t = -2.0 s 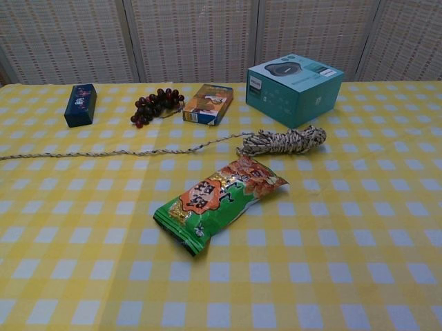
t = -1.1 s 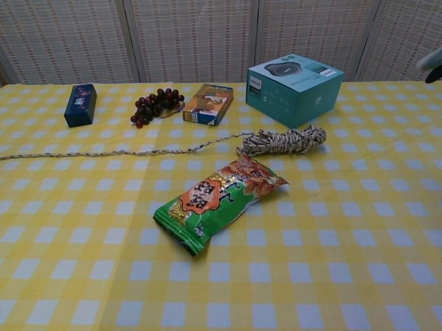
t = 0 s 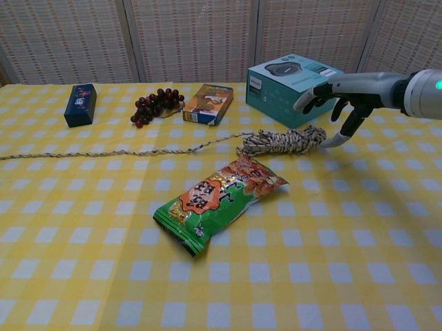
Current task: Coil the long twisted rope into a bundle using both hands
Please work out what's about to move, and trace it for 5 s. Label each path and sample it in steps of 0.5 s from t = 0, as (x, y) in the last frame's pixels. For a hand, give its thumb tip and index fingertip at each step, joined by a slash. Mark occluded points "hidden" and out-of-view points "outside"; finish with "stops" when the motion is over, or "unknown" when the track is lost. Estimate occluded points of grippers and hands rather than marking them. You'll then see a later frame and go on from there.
twisted rope bundle: (271, 143) (271, 143) (269, 144) (273, 150) (273, 150) (273, 150) (273, 150) (278, 144) (286, 128) (303, 119) (296, 120)
right robot hand: (320, 145)/(295, 108) (309, 152)/(288, 119) (298, 157)/(280, 129) (309, 154)/(287, 127) (297, 161)/(280, 139) (295, 159)/(279, 141) (292, 161)/(278, 143) (292, 155)/(284, 136) (300, 140)/(296, 119) (320, 131)/(313, 109) (313, 132)/(307, 110)

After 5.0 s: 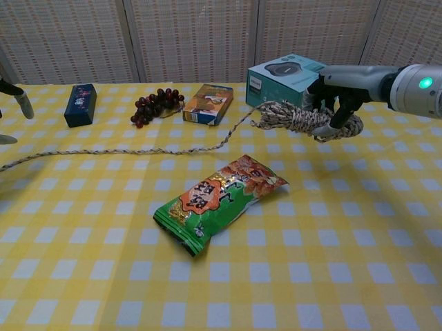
twisted rope bundle: (296, 120) (295, 121) (294, 123) (294, 125) (294, 127) (294, 129) (292, 123) (279, 103) (248, 77) (202, 66) (167, 68)
left robot hand: (15, 141)/(30, 117) (31, 151)/(39, 132) (42, 156)/(47, 142) (51, 156)/(54, 147) (56, 156)/(56, 150) (57, 157)/(56, 152) (54, 152)/(51, 147) (39, 116)/(36, 111) (21, 54)/(18, 47) outside outside
right robot hand: (313, 132)/(307, 110) (311, 133)/(305, 111) (310, 135)/(303, 114) (310, 137)/(303, 116) (311, 139)/(304, 118) (311, 141)/(304, 120) (309, 135)/(303, 114) (297, 116)/(293, 92) (264, 93)/(262, 67) (218, 82)/(217, 55) (183, 86)/(181, 58)

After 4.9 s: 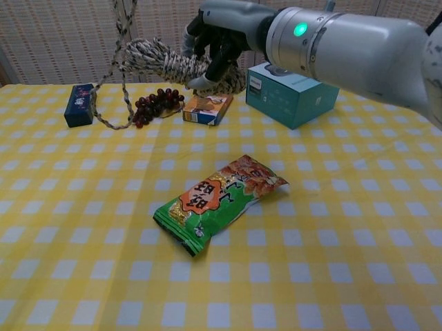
twisted rope bundle: (173, 67) (147, 73) (122, 74) (142, 31) (176, 6) (203, 2) (212, 6) (201, 13) (183, 29) (153, 50) (134, 55)
left robot hand: outside outside outside outside (71, 18)/(66, 11) (47, 32)/(41, 25) (39, 6)/(35, 0) outside outside outside outside
right robot hand: (188, 85)/(186, 57) (162, 91)/(160, 62) (142, 94)/(139, 64) (155, 55)/(159, 18) (171, 10)/(177, 0) (199, 0)/(202, 0) (207, 5)/(209, 0) (199, 24)/(201, 3) (186, 47)/(189, 17) (162, 70)/(167, 39) (146, 76)/(151, 43)

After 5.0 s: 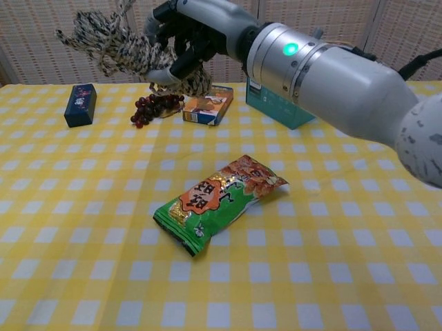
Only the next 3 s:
twisted rope bundle: (134, 55) (135, 34) (168, 14) (194, 6) (214, 9) (238, 41) (261, 70)
left robot hand: outside outside (113, 24)/(109, 15) (97, 44)/(94, 36) (61, 66)/(62, 60) (15, 70)/(27, 50) outside
right robot hand: (146, 76)/(151, 43) (152, 61)/(155, 21) (160, 21)/(166, 4) (174, 1)/(180, 0) (195, 7)/(200, 0) (242, 55)/(243, 23) (269, 87)/(270, 52)

